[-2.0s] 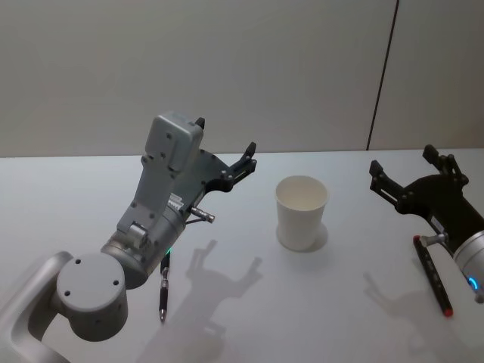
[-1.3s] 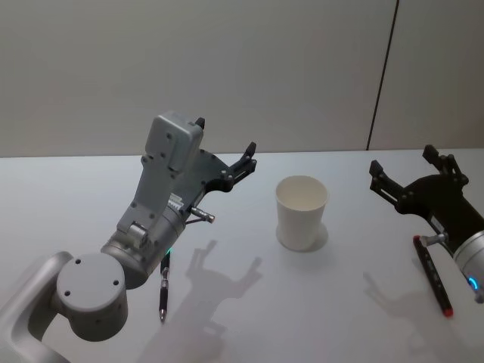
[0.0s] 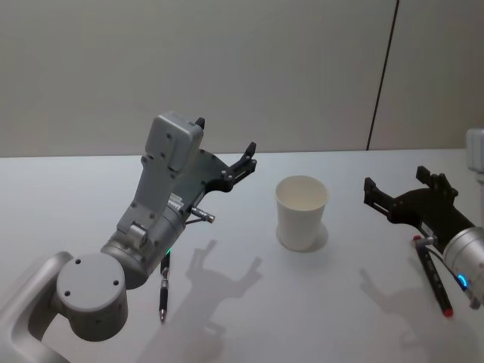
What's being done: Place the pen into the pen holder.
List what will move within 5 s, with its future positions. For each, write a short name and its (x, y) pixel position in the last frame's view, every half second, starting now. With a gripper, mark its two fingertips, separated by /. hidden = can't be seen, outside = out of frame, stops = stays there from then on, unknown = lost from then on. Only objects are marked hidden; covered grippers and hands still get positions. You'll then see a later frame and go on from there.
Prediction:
black marker with red ends: (433, 275) (433, 275) (433, 275) (433, 275) (433, 275) (433, 275) (433, 275) (433, 275) (432, 275) (430, 265) (427, 253)
robot's right gripper: (366, 185)/(416, 172) (377, 195)/(426, 185) (388, 212)/(436, 205) (392, 227)/(439, 221) (397, 233)/(443, 229) (399, 237)/(446, 233) (398, 242)/(443, 239) (401, 245)/(434, 243) (414, 252)/(426, 251) (416, 253)/(425, 253) (414, 240)/(423, 239)

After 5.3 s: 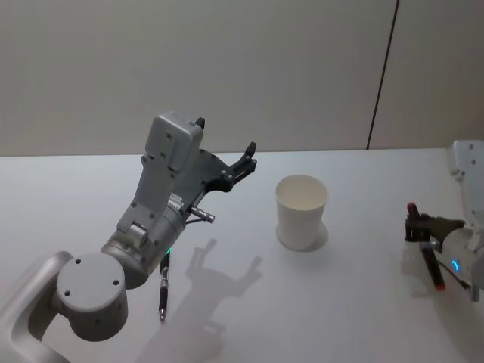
black marker with red ends: (426, 246) (403, 212) (381, 178) (354, 151) (330, 136) (317, 136) (309, 142) (305, 150) (303, 158) (304, 163) (304, 165)
robot's right gripper: (410, 223)/(419, 222) (395, 187)/(404, 185) (369, 150)/(378, 148) (338, 118)/(347, 115) (316, 107)/(325, 104) (305, 110)/(314, 106) (299, 117)/(307, 113) (294, 126)/(302, 123) (292, 135)/(301, 131) (295, 140)/(303, 137) (295, 142)/(303, 138)

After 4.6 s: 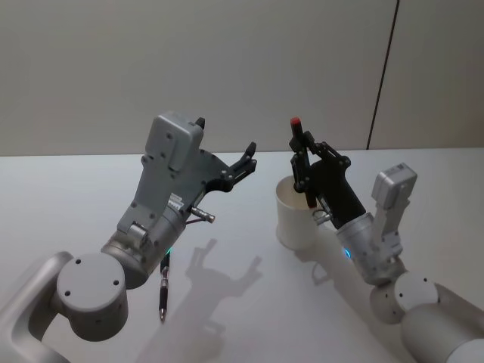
black marker with red ends: (304, 164) (304, 165) (293, 188) (293, 197) stops
robot's right gripper: (295, 141)/(303, 137) (295, 141)/(304, 138) (290, 143)/(312, 134) (284, 149)/(325, 132) (286, 146)/(328, 129) (306, 139)/(348, 126) (327, 140)/(371, 128) (350, 152)/(394, 139) (369, 168)/(414, 152) (385, 177)/(430, 160) (390, 179)/(435, 162)

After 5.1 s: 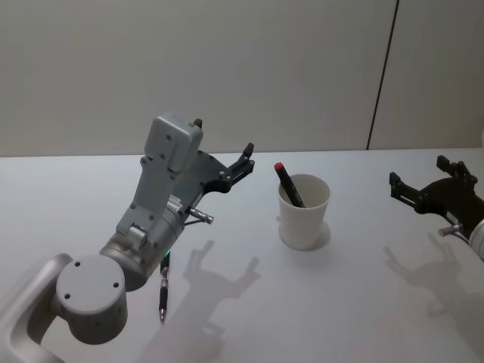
robot's left gripper: (198, 128)/(247, 153) (185, 144)/(235, 164) (177, 180)/(226, 194) (164, 223)/(211, 234) (144, 253)/(192, 263) (134, 271)/(181, 279) (135, 281)/(182, 289) (139, 285)/(185, 294) (145, 288)/(181, 295) (153, 295)/(169, 298) (155, 297)/(162, 299)

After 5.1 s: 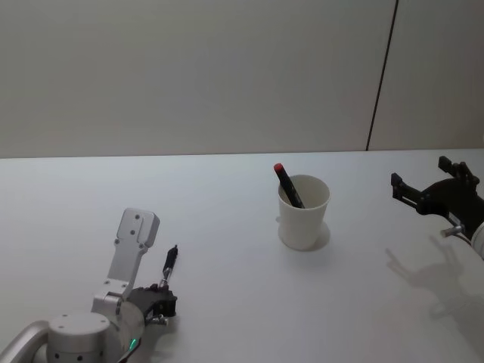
black and silver pen: (163, 281) (162, 261) (177, 228) (205, 204) (235, 196) (265, 194) (289, 201) (295, 205) (299, 205) (312, 206) (322, 207)
robot's left gripper: (155, 297)/(162, 298) (153, 276)/(160, 277) (168, 243)/(174, 245) (194, 218)/(200, 221) (221, 208)/(228, 212) (250, 207)/(256, 213) (271, 214)/(277, 220) (278, 217)/(283, 223) (282, 216)/(287, 222) (293, 216)/(298, 223) (303, 218)/(308, 225)

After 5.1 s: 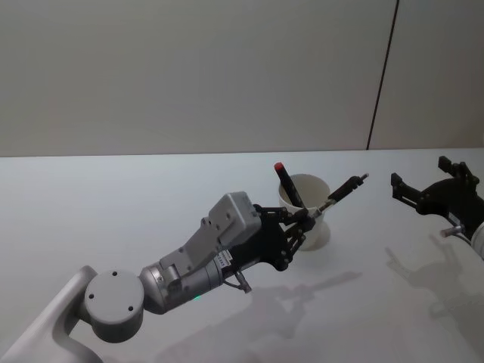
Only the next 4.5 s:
robot's right gripper: (392, 181)/(438, 163) (393, 180)/(438, 162) (398, 185)/(441, 166) (399, 199)/(438, 181) (394, 216)/(426, 200) (384, 225)/(410, 212) (376, 222)/(400, 213) (369, 215)/(395, 213) (356, 210)/(384, 215) (349, 200)/(377, 210)

